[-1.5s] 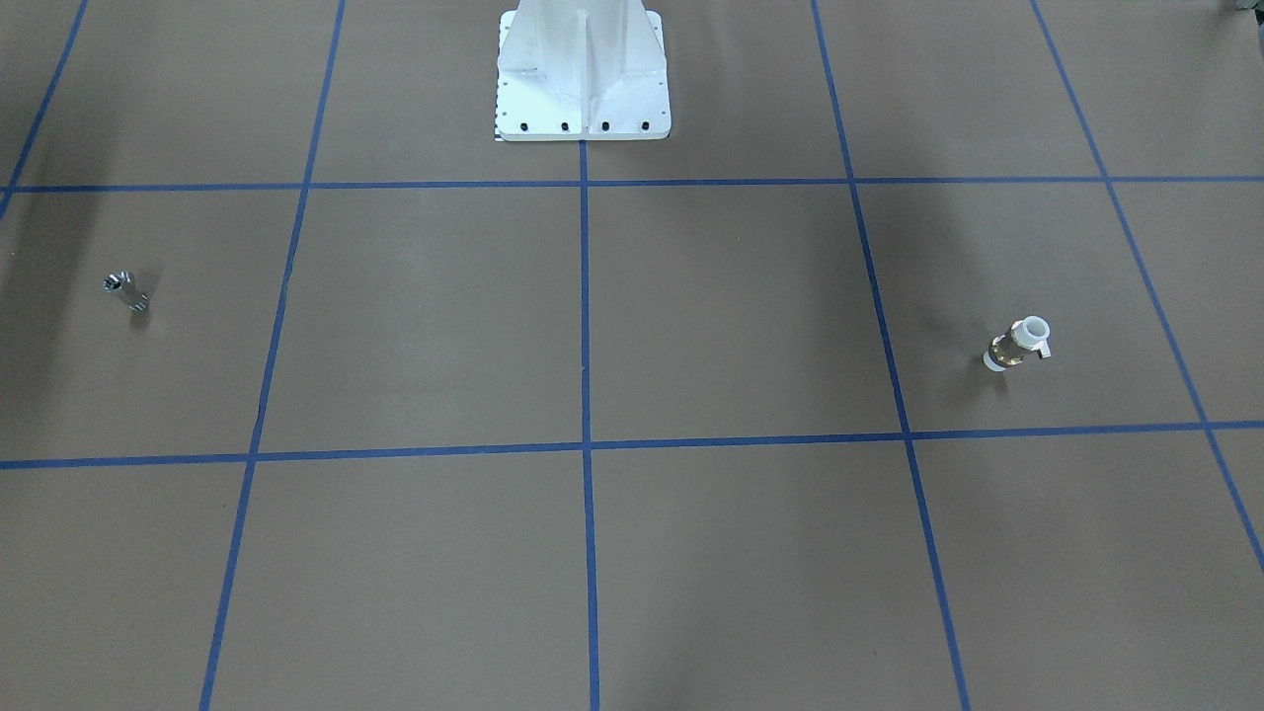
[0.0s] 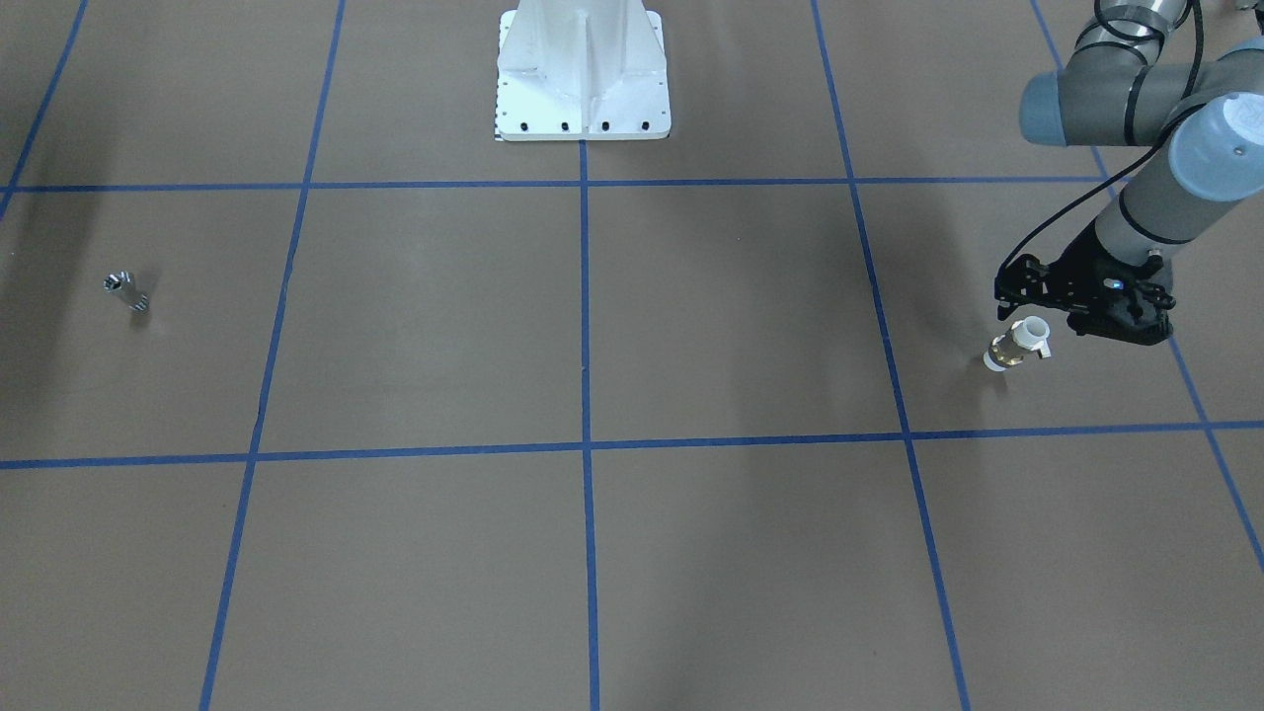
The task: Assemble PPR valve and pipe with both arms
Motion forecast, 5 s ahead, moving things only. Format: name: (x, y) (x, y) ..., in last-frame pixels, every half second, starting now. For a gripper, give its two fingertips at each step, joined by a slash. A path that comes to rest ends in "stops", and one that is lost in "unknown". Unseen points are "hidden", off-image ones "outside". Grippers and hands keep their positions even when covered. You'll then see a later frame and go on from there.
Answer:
white and brass PPR valve: (1017, 344) (1017, 344) (1017, 344) (1017, 344) (1017, 344) (1012, 344) (1005, 344) (895, 324) (786, 304) hidden hidden
right gripper: (1001, 316)/(1080, 334) (996, 321)/(1072, 340) (991, 325)/(1065, 346) (986, 330)/(1057, 351) (987, 330)/(1050, 352) (991, 331)/(1039, 348) (995, 332)/(1027, 344) (884, 314)/(912, 325) (770, 296)/(796, 306) (696, 299)/(723, 305) (622, 301)/(649, 305)

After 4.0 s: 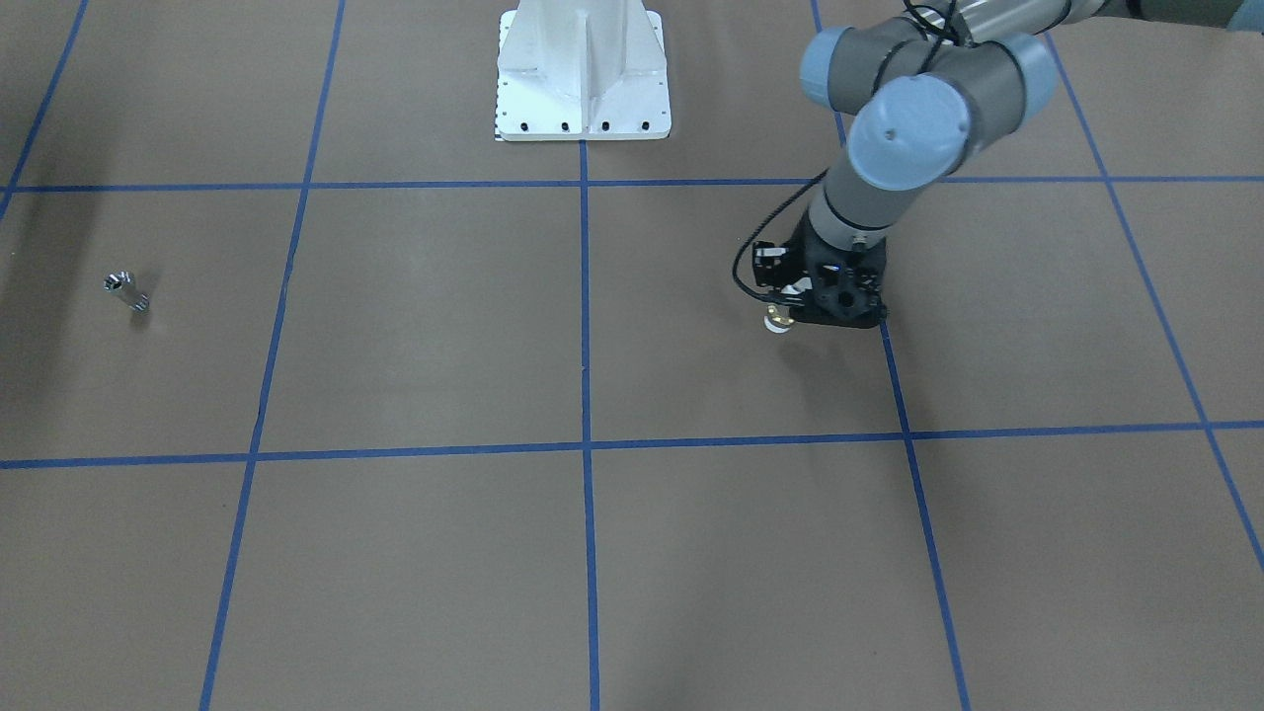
white and brass PPR valve: (786, 304) hidden hidden hidden hidden hidden hidden (587, 304) stops
right gripper: (774, 296)/(800, 306) (700, 298)/(726, 305) (626, 301)/(653, 305) (571, 302)/(598, 304) (571, 303)/(598, 304) (568, 304)/(601, 304) (561, 304)/(608, 304) (597, 284)/(660, 287) (693, 235)/(772, 247) (816, 210)/(905, 227) (964, 208)/(1057, 228)

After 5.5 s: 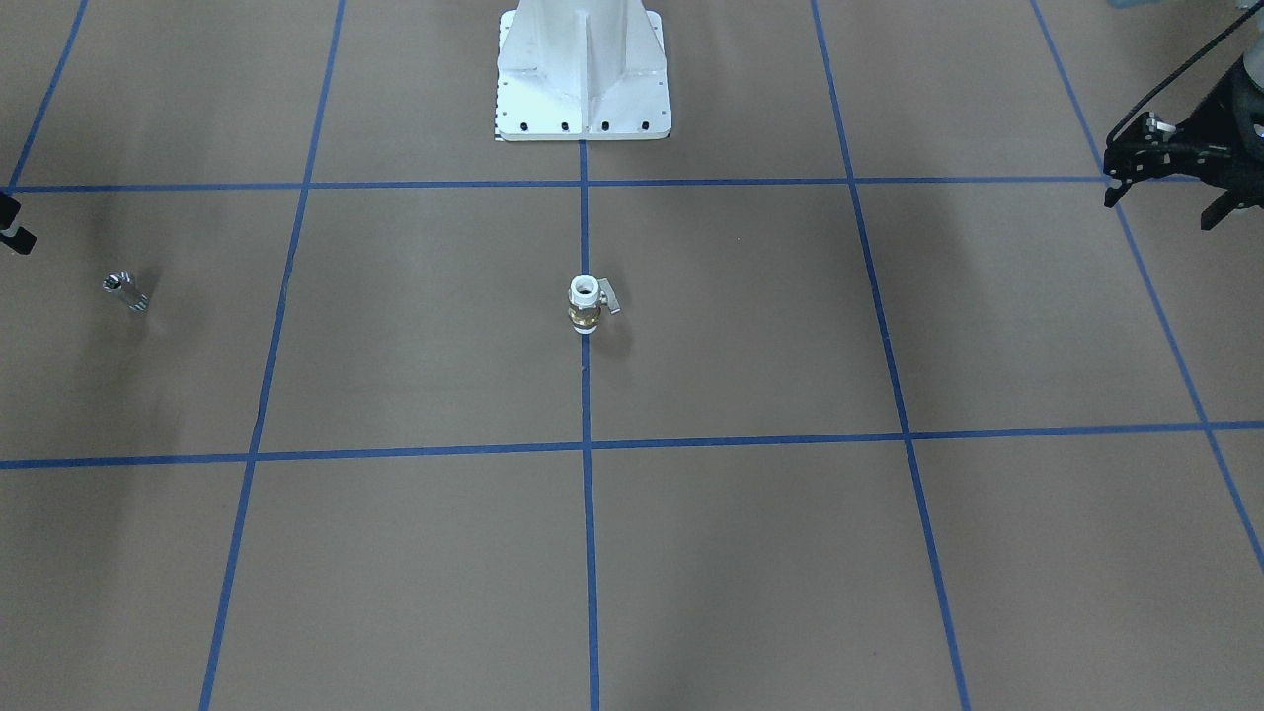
small metal pipe fitting: (126, 290) (126, 290) (126, 290) (126, 290) (126, 290) (126, 290) (126, 290) (176, 287) (247, 281) (319, 276) (437, 270)
left gripper: (28, 251)/(0, 259) (56, 267)/(10, 274) (84, 282)/(21, 289) (112, 298)/(31, 304) (146, 298)/(67, 304) (143, 295)/(86, 299) (135, 291)/(102, 294) (182, 287)/(158, 288) (253, 281)/(231, 281) (325, 276)/(304, 275) (444, 270)/(426, 268)
right gripper: (1108, 205)/(1205, 229) (1114, 212)/(1210, 235) (1120, 219)/(1215, 241) (1126, 225)/(1220, 247) (1126, 225)/(1221, 247) (1125, 225)/(1220, 247) (1124, 225)/(1219, 247) (1140, 226)/(1229, 247) (1164, 226)/(1244, 248) (1187, 227)/(1259, 249) outside

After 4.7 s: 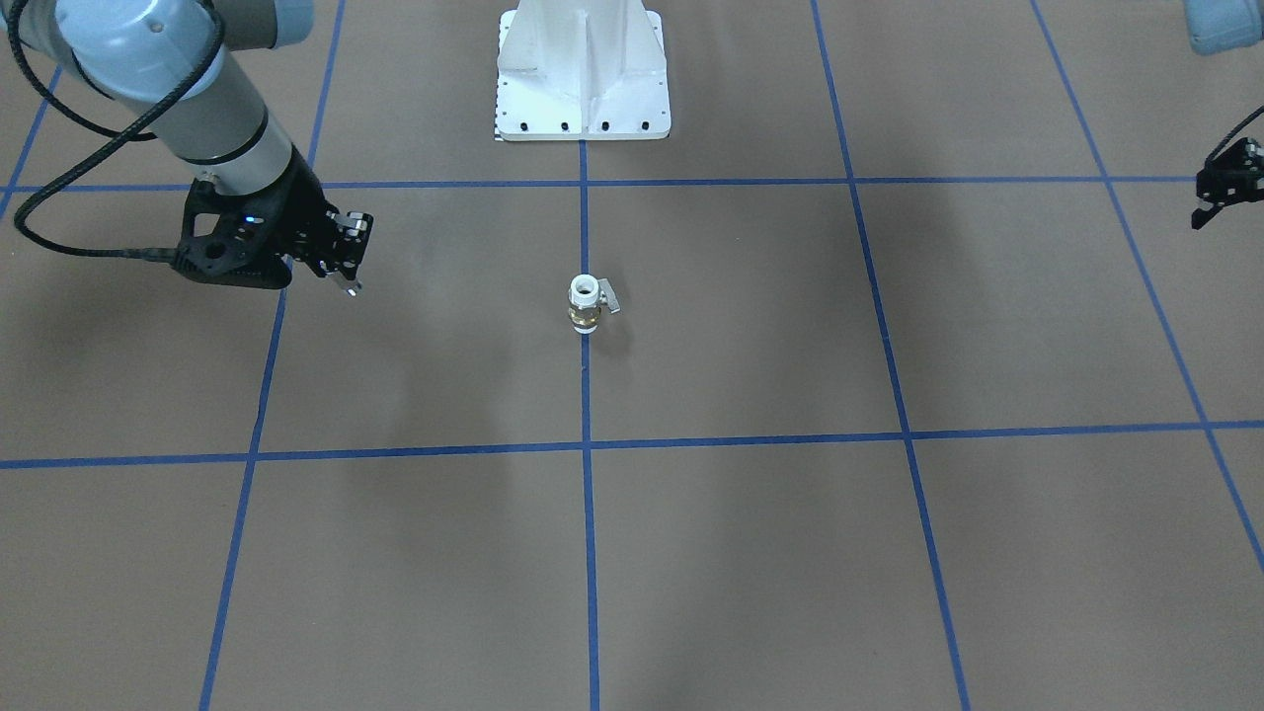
small metal pipe fitting: (342, 275) (482, 267) hidden hidden hidden hidden hidden hidden hidden (583, 278) (583, 278)
left gripper: (348, 275)/(328, 273) (490, 267)/(472, 265) (534, 269)/(516, 267) (567, 272)/(549, 269) (594, 275)/(577, 271) stops

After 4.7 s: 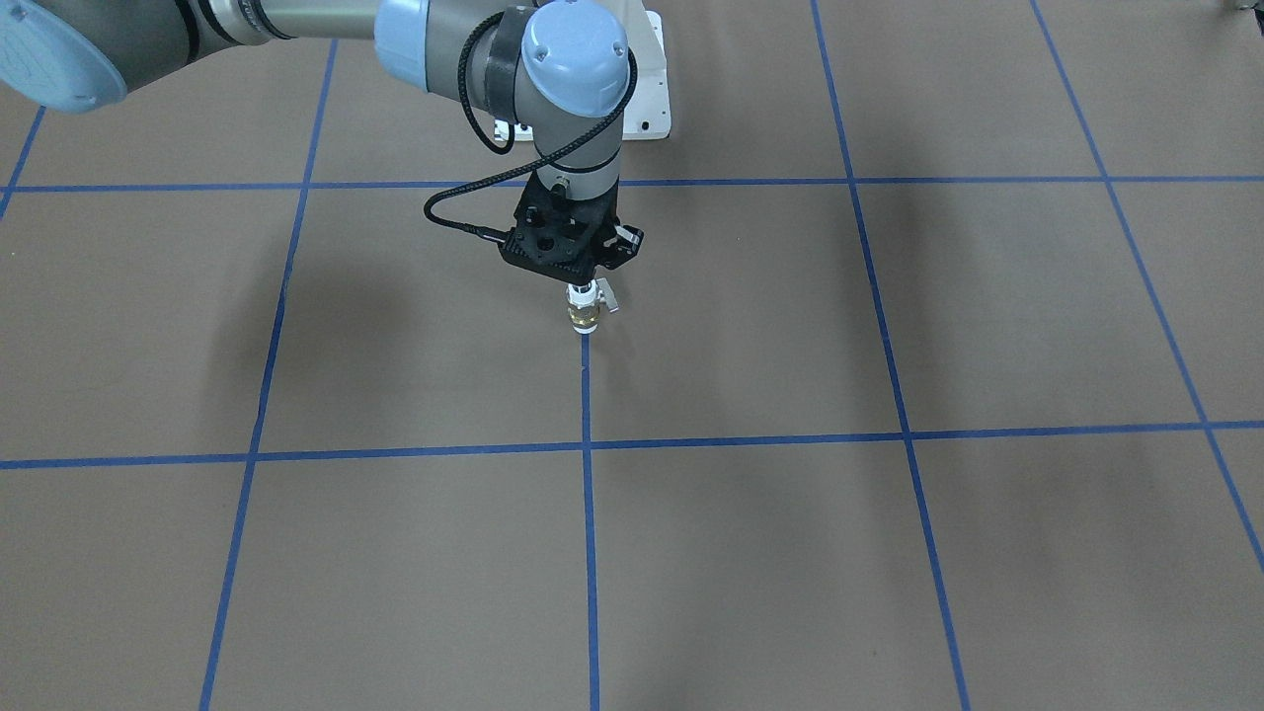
left gripper: (593, 278)/(575, 273) (600, 278)/(567, 269) (607, 277)/(559, 265) (614, 277)/(551, 261) (468, 311)/(386, 299) (319, 346)/(218, 338) outside outside outside outside outside

